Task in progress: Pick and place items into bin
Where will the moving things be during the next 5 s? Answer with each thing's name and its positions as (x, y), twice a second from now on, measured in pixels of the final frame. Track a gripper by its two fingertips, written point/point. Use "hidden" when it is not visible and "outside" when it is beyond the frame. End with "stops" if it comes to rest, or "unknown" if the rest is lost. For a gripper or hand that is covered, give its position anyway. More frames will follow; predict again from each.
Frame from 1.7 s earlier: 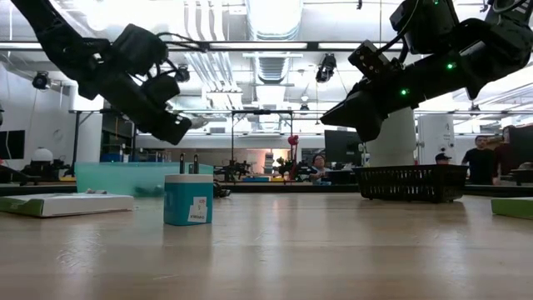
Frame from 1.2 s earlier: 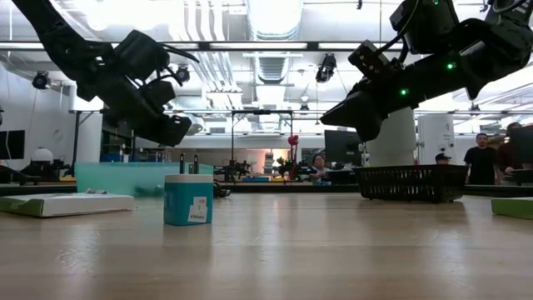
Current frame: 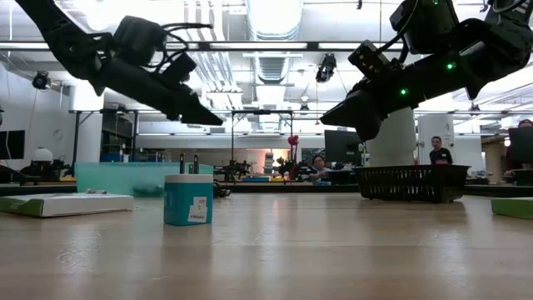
black coiled cable: (213, 191) (213, 191) (213, 191) (213, 191) (213, 191) (213, 191) (213, 191) (213, 191) (213, 191) (218, 190) (225, 189)
robot's left gripper: (219, 121)/(221, 123) (215, 135)/(212, 138) (239, 124)/(236, 127) (228, 161)/(224, 166) (220, 169)/(215, 174) (213, 179)/(207, 185) (211, 173)/(204, 180) (205, 175)/(197, 182) (202, 180)/(195, 187) (213, 186)/(206, 194) (226, 179)/(219, 188)

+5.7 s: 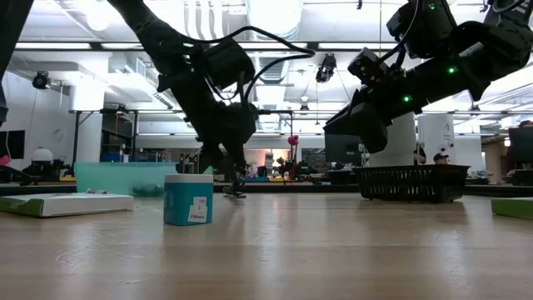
black coiled cable: (235, 187) (232, 190) (231, 190) (230, 190) (229, 183) (227, 169) (213, 145) (177, 145) (162, 149) (168, 179) (168, 181)
robot's left gripper: (241, 167)/(234, 175) (240, 173)/(232, 182) (237, 177)/(230, 185) (237, 182)/(233, 186) (235, 180)/(234, 181) (238, 165)/(238, 167) (229, 138)/(228, 140) (198, 138)/(198, 140) (182, 133)/(180, 139) (188, 129)/(186, 139) (237, 122)/(233, 125)

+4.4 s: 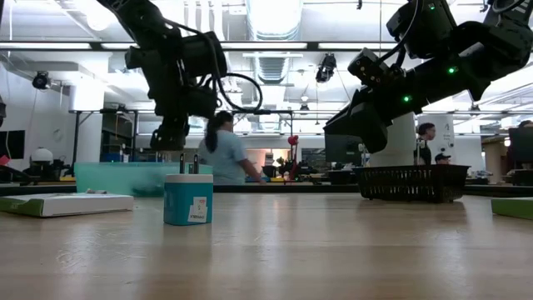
robot's left gripper: (185, 130)/(183, 140) (231, 132)/(229, 137) (250, 104)/(242, 102) (246, 130)/(229, 127) (226, 150)/(201, 154) (211, 167)/(186, 171) (205, 176)/(177, 182) (210, 184)/(182, 191) (212, 184)/(185, 191) (214, 184)/(186, 192) (208, 185)/(193, 190)

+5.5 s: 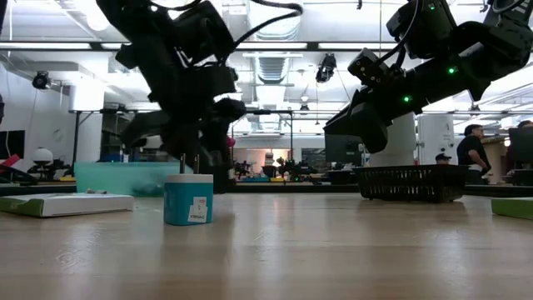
black power adapter: (220, 179) (263, 146) (282, 120) (287, 95) (291, 69) (294, 43) (295, 37) (297, 37) (307, 50) (332, 74) (351, 98)
robot's left gripper: (229, 170)/(216, 176) (276, 128)/(270, 136) (284, 116)/(280, 119) (293, 77)/(290, 73) (294, 53)/(293, 47) (294, 43)/(292, 34) (295, 41)/(293, 31) (295, 47)/(293, 36) (284, 69)/(282, 55) (261, 94)/(261, 82) (253, 95)/(255, 85)
robot's right gripper: (324, 131)/(326, 128) (323, 129)/(324, 126) (318, 119)/(315, 105) (309, 96)/(307, 75) (296, 57)/(297, 36) (295, 53)/(297, 33) (294, 50)/(296, 33) (296, 51)/(297, 36) (311, 61)/(313, 47) (337, 83)/(339, 70) (354, 109)/(359, 98)

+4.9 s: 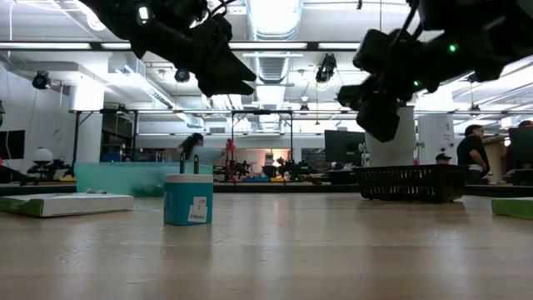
black power adapter: (350, 97) (356, 102) (350, 106) (386, 133) (391, 136) (391, 172) (391, 187) stops
robot's left gripper: (253, 91)/(254, 80) (254, 108)/(256, 99) (254, 108)/(257, 99) (254, 108)/(257, 100) (253, 109)/(256, 101) (252, 112)/(255, 104) (259, 101)/(258, 87) (254, 69)/(230, 47) (212, 90)/(156, 81) (222, 155)/(170, 154) (219, 186)/(163, 188)
robot's right gripper: (352, 105)/(356, 94) (357, 109)/(364, 100) (348, 114)/(351, 112) (389, 138)/(393, 137) (393, 141)/(398, 139) (392, 140)/(398, 138) (390, 138)/(397, 135) stops

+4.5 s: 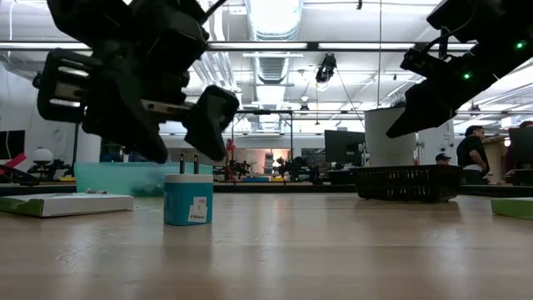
teal wall charger: (188, 197) (188, 197) (199, 187) (236, 140) (288, 62) (297, 27) (296, 22) (297, 18) (298, 13) (297, 15) (316, 37)
robot's left gripper: (222, 155)/(170, 154) (219, 186)/(163, 188) (215, 207)/(173, 212) (269, 139)/(254, 141) (307, 67)/(310, 60) (304, 34)/(306, 24) (303, 31)/(305, 21) (304, 28)/(305, 17) (306, 25)/(307, 14) (306, 26)/(307, 16) (302, 41)/(304, 21)
robot's right gripper: (388, 136)/(394, 132) (388, 136)/(394, 132) (388, 135)/(394, 132) (379, 123)/(385, 117) (356, 88)/(359, 76) (331, 31)/(339, 10) (305, 31)/(311, 7) (299, 30)/(306, 7) (296, 29)/(303, 7) (294, 25)/(299, 11) (312, 47)/(316, 34)

